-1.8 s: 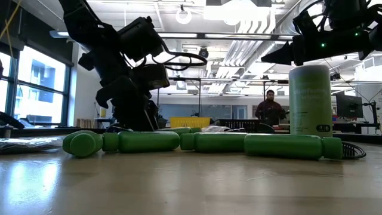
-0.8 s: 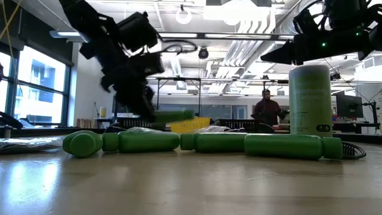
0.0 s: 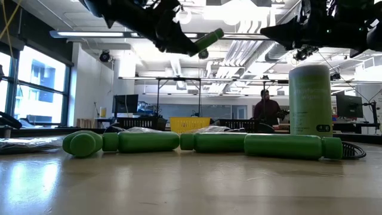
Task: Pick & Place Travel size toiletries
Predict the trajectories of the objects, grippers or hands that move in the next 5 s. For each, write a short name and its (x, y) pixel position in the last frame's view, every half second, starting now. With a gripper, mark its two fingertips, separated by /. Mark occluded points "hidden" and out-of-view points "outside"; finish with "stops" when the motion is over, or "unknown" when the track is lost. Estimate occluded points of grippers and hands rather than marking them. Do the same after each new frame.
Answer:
robot's right gripper: (260, 31)/(260, 31) (248, 34)/(248, 34) (228, 38)/(228, 38) (223, 37)/(223, 38) (223, 35)/(222, 45) (219, 31)/(217, 40) (212, 35)/(211, 43) (213, 33)/(211, 41) (218, 31)/(216, 40) (217, 30)/(216, 39) (217, 28)/(215, 37)

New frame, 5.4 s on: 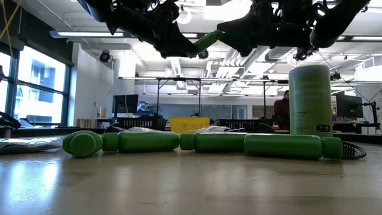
green travel bottle: (205, 44) (205, 44) (205, 44) (204, 45) (202, 47) (202, 47) (202, 47) (202, 47) (203, 51) (209, 70) (233, 95)
robot's left gripper: (197, 55)/(198, 51) (197, 55)/(198, 51) (197, 55)/(198, 51) (196, 57)/(197, 53) (195, 58)/(196, 54) (195, 58)/(196, 54) (195, 58)/(196, 54) (195, 59)/(197, 54) (194, 55)/(198, 49) (179, 52)/(184, 46) (176, 55)/(183, 49)
robot's right gripper: (217, 27)/(215, 36) (217, 30)/(215, 38) (217, 29)/(215, 36) (215, 33)/(213, 38) (214, 33)/(213, 37) (214, 33)/(213, 36) (214, 33)/(213, 36) (214, 34)/(213, 37) (213, 36)/(213, 39) (218, 57)/(218, 59) (234, 82)/(236, 82)

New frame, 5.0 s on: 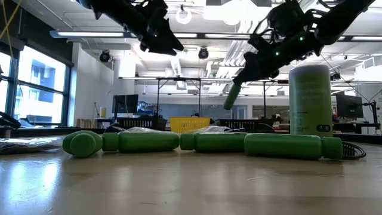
green travel bottle: (233, 95) (238, 109) (242, 116) hidden hidden hidden hidden hidden hidden hidden hidden
robot's left gripper: (176, 55)/(183, 49) (176, 55)/(183, 49) (177, 55)/(183, 49) (176, 55)/(183, 50) (176, 56)/(182, 50) (182, 71)/(187, 68) (183, 68)/(185, 67) (171, 60)/(171, 60) (156, 43)/(156, 43) stops
robot's right gripper: (234, 82)/(236, 82) (238, 97)/(240, 96) (238, 103)/(240, 102) (234, 102)/(240, 100) (230, 80)/(232, 80) (232, 79)/(232, 79) (228, 73)/(228, 73) (225, 71)/(225, 71) (224, 68)/(224, 68) (233, 72)/(233, 72) (237, 84)/(237, 84)

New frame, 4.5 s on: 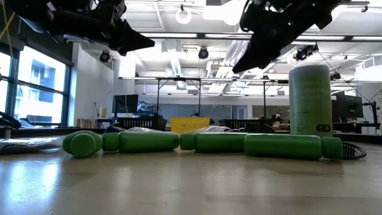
dark toiletry tube: hidden hidden hidden hidden hidden hidden hidden hidden (235, 104) (215, 72) (209, 62)
coiled black cable: (339, 150) (339, 150) (339, 150) (341, 150) (346, 150) (352, 150) (353, 150) stops
robot's left gripper: (155, 43)/(155, 43) (155, 45)/(155, 45) (155, 45)/(155, 45) (154, 49)/(154, 49) (153, 51)/(153, 51) (153, 53)/(153, 53) (153, 53)/(153, 53) (153, 53)/(153, 53) (152, 53)/(152, 53) (152, 55)/(152, 55) (151, 58)/(151, 58)
robot's right gripper: (233, 72)/(233, 72) (237, 84)/(237, 84) (229, 121)/(229, 121) (244, 134)/(234, 132) (245, 137)/(236, 135) (251, 149)/(241, 147) (248, 147)/(241, 146) (247, 145)/(242, 145) (229, 100)/(225, 101) (201, 62)/(202, 64) (202, 62)/(204, 64)

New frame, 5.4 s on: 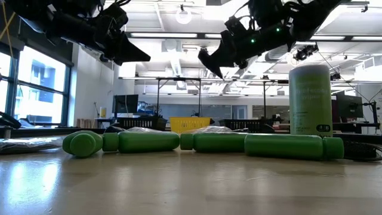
dark toiletry tube: (209, 63) (199, 53) (195, 72) (191, 91) (188, 106) hidden hidden hidden hidden hidden hidden
robot's right gripper: (203, 63)/(206, 64) (193, 51)/(195, 54) (176, 73)/(179, 75) (182, 94)/(185, 95) (181, 106)/(184, 107) (180, 105)/(186, 106) (183, 75)/(186, 76) stops

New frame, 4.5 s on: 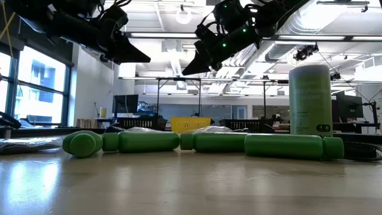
robot's right gripper: (183, 73)/(184, 73) (183, 74)/(184, 75) (190, 70)/(191, 70) (195, 81)/(195, 81) (197, 77)/(197, 77) (204, 68)/(204, 68) (198, 65)/(198, 65) (209, 83)/(209, 83) (245, 105)/(246, 106) (307, 115)/(308, 115) (336, 116)/(341, 117)

